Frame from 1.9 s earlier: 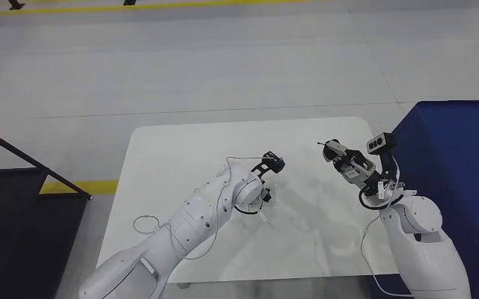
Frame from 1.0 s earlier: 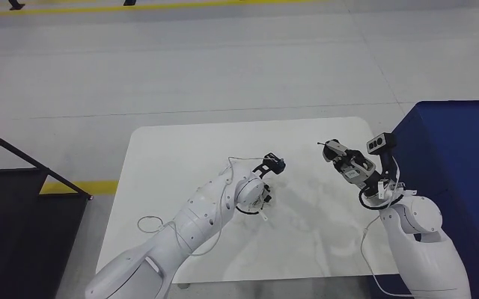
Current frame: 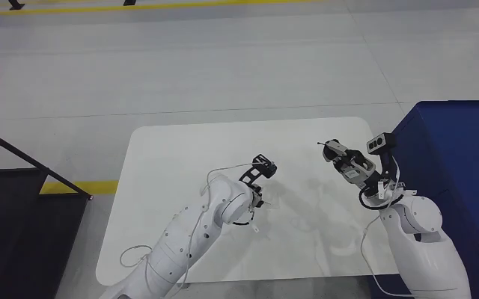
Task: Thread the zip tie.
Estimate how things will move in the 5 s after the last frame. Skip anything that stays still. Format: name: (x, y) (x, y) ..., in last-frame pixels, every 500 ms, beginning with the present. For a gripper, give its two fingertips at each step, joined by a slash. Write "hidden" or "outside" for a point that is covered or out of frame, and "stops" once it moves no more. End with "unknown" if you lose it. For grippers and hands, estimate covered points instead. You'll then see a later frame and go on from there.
black zip tie: (334, 148) (334, 148) (334, 148) (334, 148) (334, 148) (334, 148) (334, 148) (334, 148) (334, 148) (339, 158) (338, 164)
black zip tie: hidden (254, 209) (254, 209) (254, 209) (254, 209) (254, 209) (254, 209) (254, 209) (254, 205) (248, 187) (249, 183)
robot's left gripper: (258, 194)/(259, 194) (250, 180)/(274, 201) (245, 190)/(261, 203) (229, 196)/(261, 221) (230, 206)/(255, 227) (241, 212)/(254, 223) (244, 213)/(254, 220) (249, 217)/(250, 217) (250, 213)/(251, 213) (241, 196)/(242, 196) (240, 187)/(240, 187)
robot's right gripper: (326, 141)/(325, 142) (326, 141)/(325, 142) (326, 141)/(325, 142) (326, 141)/(325, 142) (326, 141)/(325, 142) (326, 141)/(325, 142) (326, 141)/(325, 142) (326, 141)/(325, 142) (326, 141)/(325, 142) (330, 154)/(330, 155) (330, 158)/(330, 158)

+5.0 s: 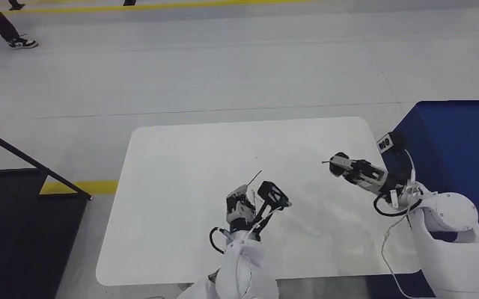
black zip tie: (338, 164) (352, 174) (361, 176) (364, 164) (361, 168) (357, 183) (350, 194) (346, 198) (351, 195) (349, 193) (346, 192)
black zip tie: (249, 183) (246, 153) (272, 132) (275, 135) (308, 173) (313, 165) (320, 162) (321, 164) (316, 165) (321, 174) (323, 178)
robot's left gripper: (240, 187)/(240, 187) (230, 154)/(230, 154) (259, 127)/(259, 127) (271, 127)/(270, 127) (306, 161)/(305, 161) (311, 154)/(311, 154) (315, 147)/(314, 147) (323, 154)/(322, 154) (321, 156)/(320, 156) (326, 162)/(325, 161) (327, 165)/(326, 164)
robot's right gripper: (330, 158)/(330, 158) (342, 171)/(342, 171) (351, 172)/(350, 172) (355, 161)/(355, 162) (351, 165)/(350, 166) (347, 182)/(347, 183) (343, 188)/(343, 189) (333, 199)/(333, 200) (339, 189)/(338, 190) (337, 190)/(337, 191) (334, 190)/(334, 191)

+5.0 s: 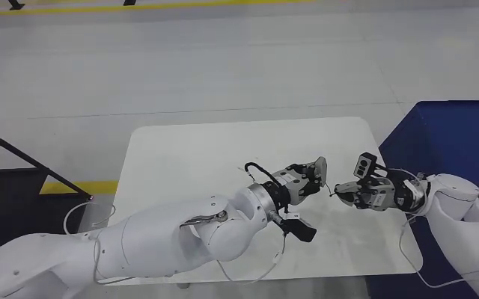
black zip tie: (346, 192) (346, 191) (346, 191) (348, 190) (348, 190) (350, 189) (352, 187) (354, 186) (358, 175) (364, 161) (363, 160)
black zip tie: (323, 178) (322, 179) (323, 180) (322, 179) (323, 176) (326, 176) (330, 177) (333, 179) (345, 166) (353, 149) (353, 147)
robot's left gripper: (327, 165)/(326, 164) (325, 165)/(325, 165) (327, 167)/(326, 166) (325, 164)/(324, 164) (326, 161)/(325, 161) (329, 164)/(328, 164) (336, 167)/(335, 167) (338, 169)/(336, 168) (350, 166)/(299, 149) (321, 147)/(280, 160) (315, 144)/(318, 215)
robot's right gripper: (334, 190)/(334, 191) (334, 189)/(334, 189) (334, 188)/(333, 189) (335, 188)/(335, 189) (336, 188)/(336, 188) (338, 187)/(338, 187) (341, 186)/(340, 186) (341, 184)/(341, 185) (348, 166)/(348, 166) (350, 158)/(350, 159) (354, 156)/(354, 157)

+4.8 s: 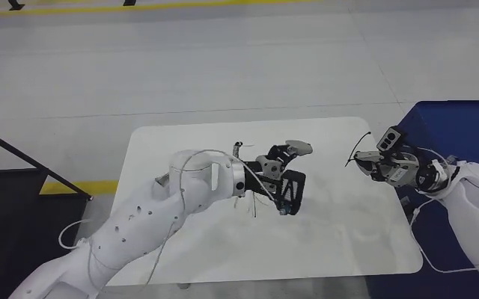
black zip tie: (365, 160) (360, 160) (356, 161) (356, 159) (356, 153) (346, 154) (340, 156) stops
black zip tie: (356, 147) (350, 148) (345, 147) (345, 143) (345, 135) (334, 137) (328, 139) (326, 141) (323, 145) (325, 144) (329, 144)
robot's left gripper: (310, 141)/(299, 199) (315, 143)/(319, 215) (310, 150)/(326, 189) (303, 131)/(332, 190) (301, 133)/(327, 189) (316, 143)/(329, 168) (319, 145)/(327, 159) (320, 149)/(324, 156) (322, 154)/(322, 155) (315, 144)/(328, 167) (321, 156)/(321, 157)
robot's right gripper: (354, 156)/(353, 156) (354, 156)/(353, 157) (343, 157)/(343, 157) (342, 155)/(342, 156) (343, 147)/(342, 148) (333, 146)/(333, 147) (327, 150)/(327, 151) stops

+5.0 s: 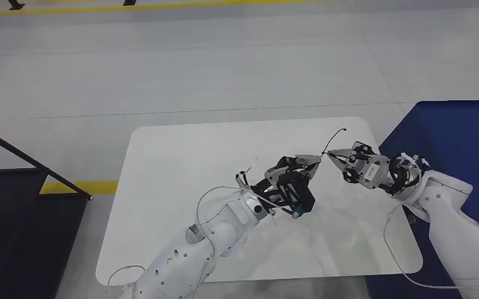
black zip tie: (341, 156) (343, 151) (345, 146) (346, 142) (336, 144) (300, 137) (285, 150) (276, 168) (266, 186) stops
black zip tie: (329, 144) (329, 145) (330, 147) (329, 149) (319, 151) (283, 147) (270, 162) (264, 182) (258, 202) stops
robot's left gripper: (321, 156)/(321, 157) (324, 166)/(324, 166) (330, 181)/(330, 182) (313, 158)/(326, 210) (246, 139)/(267, 183) (237, 146)/(257, 185) stops
robot's right gripper: (327, 151)/(326, 152) (331, 143)/(331, 144) (334, 139)/(334, 140) (339, 135)/(339, 136) (329, 141)/(328, 142) (281, 144)/(281, 145) (291, 147)/(291, 148) (265, 182)/(265, 183) (274, 133)/(262, 171) (328, 107)/(297, 146) (328, 106)/(297, 145)

